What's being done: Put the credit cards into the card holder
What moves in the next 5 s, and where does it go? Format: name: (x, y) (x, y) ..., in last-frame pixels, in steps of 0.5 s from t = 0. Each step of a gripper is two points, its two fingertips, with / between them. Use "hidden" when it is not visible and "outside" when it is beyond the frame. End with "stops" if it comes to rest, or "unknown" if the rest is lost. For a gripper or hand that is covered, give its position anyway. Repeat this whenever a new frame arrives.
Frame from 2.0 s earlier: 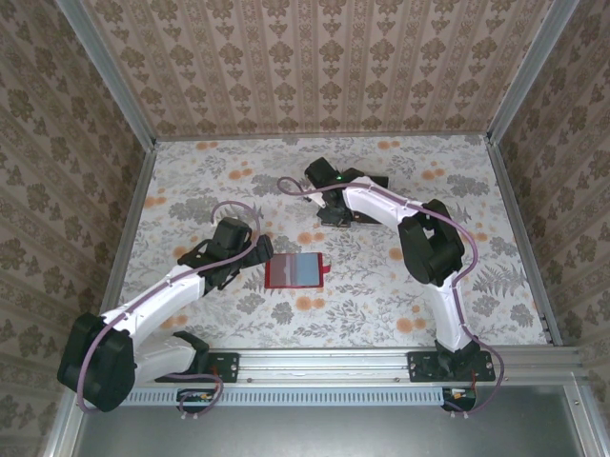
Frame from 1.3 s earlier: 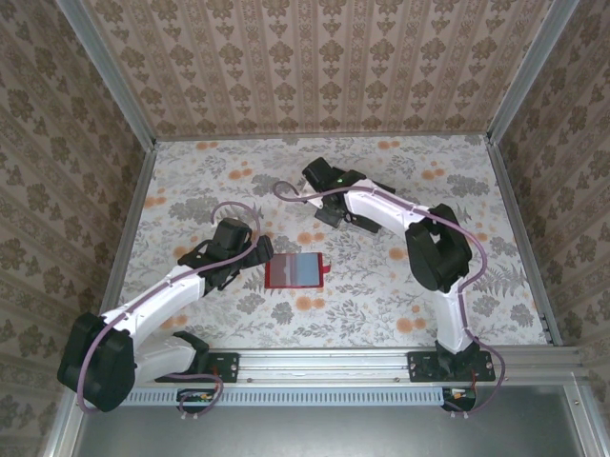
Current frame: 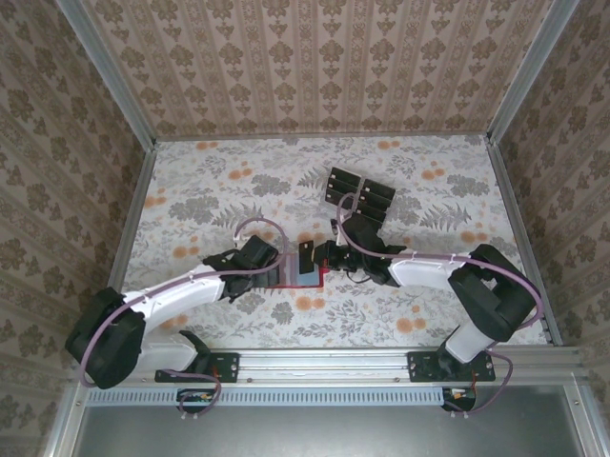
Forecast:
robot's right gripper: (313, 255)/(313, 255) (306, 248)/(306, 248) (307, 254)/(307, 254) (313, 262)/(313, 262) (316, 265)/(316, 265) (316, 265)/(316, 265) (311, 258)/(311, 258) (306, 255)/(306, 255) (307, 261)/(307, 261) (305, 263)/(305, 263) (305, 269)/(305, 269)

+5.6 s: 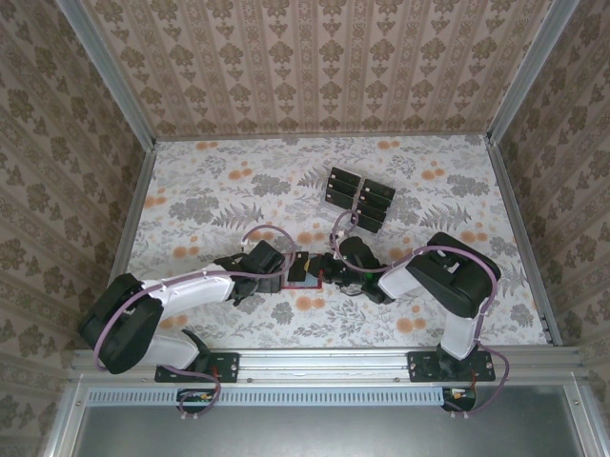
robot's left gripper: (237, 274)/(270, 276) (237, 274)/(271, 276) (237, 274)/(271, 276) (237, 274)/(271, 276) (238, 274)/(271, 276) (237, 274)/(271, 276) (232, 265)/(266, 264) stops
robot's right gripper: (307, 266)/(307, 266) (307, 265)/(307, 265) (304, 267)/(304, 267) (304, 269)/(304, 269) (302, 271)/(302, 271) (296, 269)/(296, 269) (288, 264)/(299, 268) (298, 261)/(310, 264) (305, 266)/(313, 267) (304, 266)/(306, 266) (294, 269)/(295, 269)

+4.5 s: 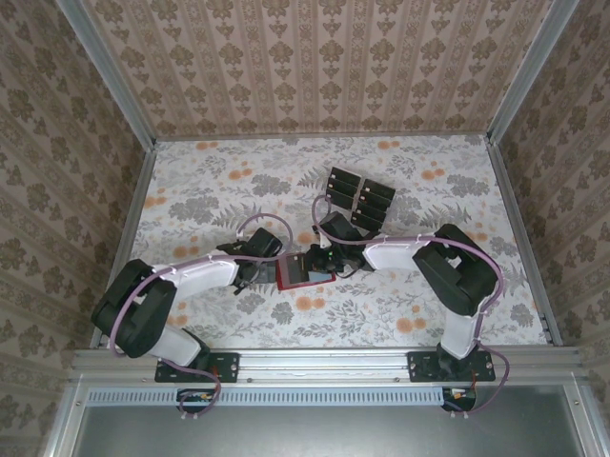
black credit card: (297, 268) (296, 269) (294, 269) (293, 269) (290, 268) (288, 268) (287, 268) stops
robot's left gripper: (231, 270)/(265, 270) (233, 269)/(266, 268) (234, 268)/(267, 267) (234, 267)/(267, 267) (235, 267)/(267, 267) (230, 266)/(264, 265) (227, 267)/(260, 265) (228, 267)/(262, 266) (230, 266)/(263, 265) (228, 256)/(262, 252) (243, 216)/(275, 199)
robot's right gripper: (304, 266)/(306, 266) (294, 269)/(295, 269) (299, 264)/(302, 265) (301, 265)/(304, 265) (295, 264)/(299, 265) (292, 261)/(296, 262) (294, 261)/(297, 261) (295, 265)/(298, 265) (291, 270)/(294, 271) (295, 247)/(306, 249) (306, 251)/(320, 249)

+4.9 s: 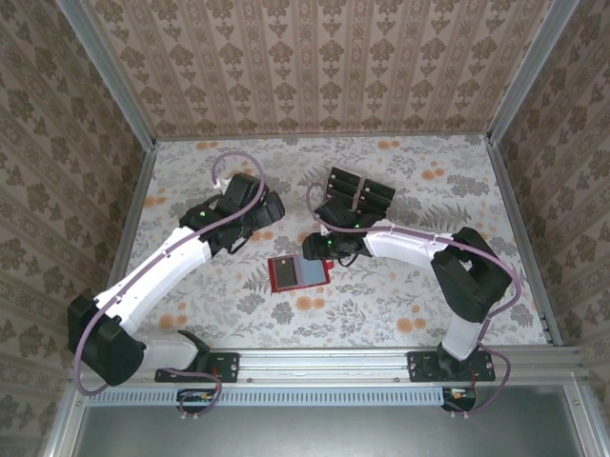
robot's left gripper: (240, 220)/(273, 206) (270, 203)/(297, 177) (260, 198)/(285, 170) (255, 196)/(278, 167) (238, 213)/(261, 186) (225, 262)/(250, 243) (247, 270)/(275, 261) (259, 275)/(289, 273) (266, 268)/(298, 269) (258, 271)/(290, 273) (257, 272)/(289, 275)
robot's right gripper: (307, 252)/(321, 251) (304, 252)/(318, 249) (300, 258)/(314, 255) (297, 259)/(311, 256) (289, 258)/(303, 257) (285, 259)/(298, 259) (283, 258)/(296, 260) (282, 258)/(295, 260) (281, 258)/(294, 260) (281, 258)/(294, 260) (286, 254)/(300, 257)

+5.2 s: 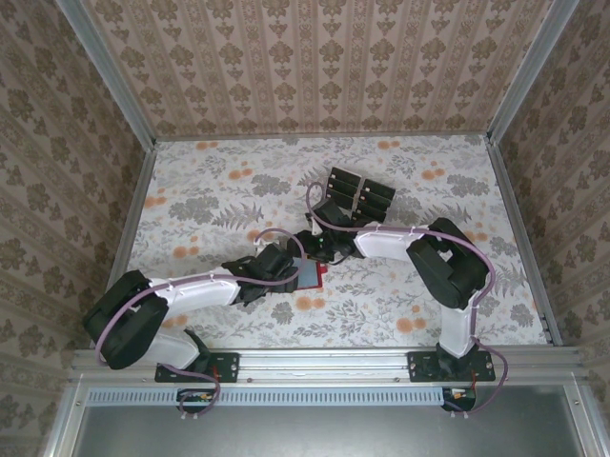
robot's left gripper: (257, 273)/(289, 275) (256, 274)/(288, 276) (256, 274)/(288, 276) (256, 272)/(288, 274) (254, 273)/(286, 274) (253, 275)/(285, 276) (252, 276)/(285, 277) (253, 275)/(285, 276) (247, 266)/(280, 265) (242, 272)/(275, 271) (249, 273)/(282, 273)
robot's right gripper: (289, 252)/(303, 256) (291, 257)/(306, 261) (289, 259)/(303, 263) (285, 257)/(299, 262) (284, 256)/(297, 261) (286, 257)/(300, 263) (288, 265)/(301, 271) (285, 264)/(298, 270) (280, 258)/(293, 265) (273, 262)/(287, 268) (273, 257)/(287, 263)

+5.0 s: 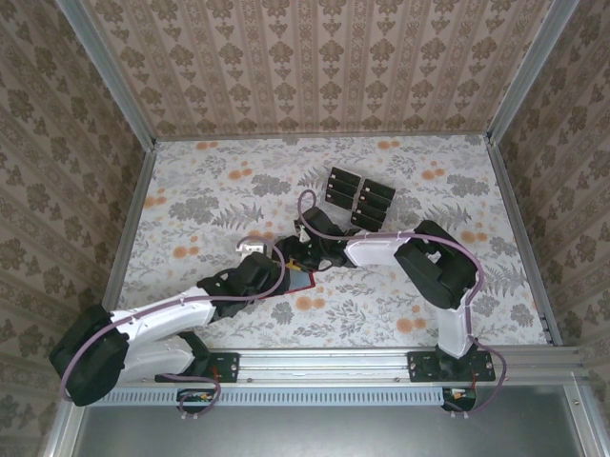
red card holder: (285, 275) (290, 275) (295, 274) stops
robot's left gripper: (249, 273)/(282, 273) (246, 273)/(279, 272) (248, 272)/(281, 270) (261, 265)/(294, 266) (264, 263)/(297, 265) (260, 266)/(293, 268) (262, 268)/(295, 270) (263, 274)/(296, 277) (259, 275)/(292, 277) (255, 278)/(287, 280) (254, 278)/(287, 280)
robot's right gripper: (273, 257)/(287, 263) (288, 253)/(303, 256) (306, 261)/(321, 264) (315, 259)/(330, 262) (313, 257)/(325, 260) (310, 261)/(316, 263) (302, 262)/(309, 264) (298, 259)/(310, 263) (299, 256)/(313, 260) (299, 256)/(313, 260) (299, 249)/(313, 254)

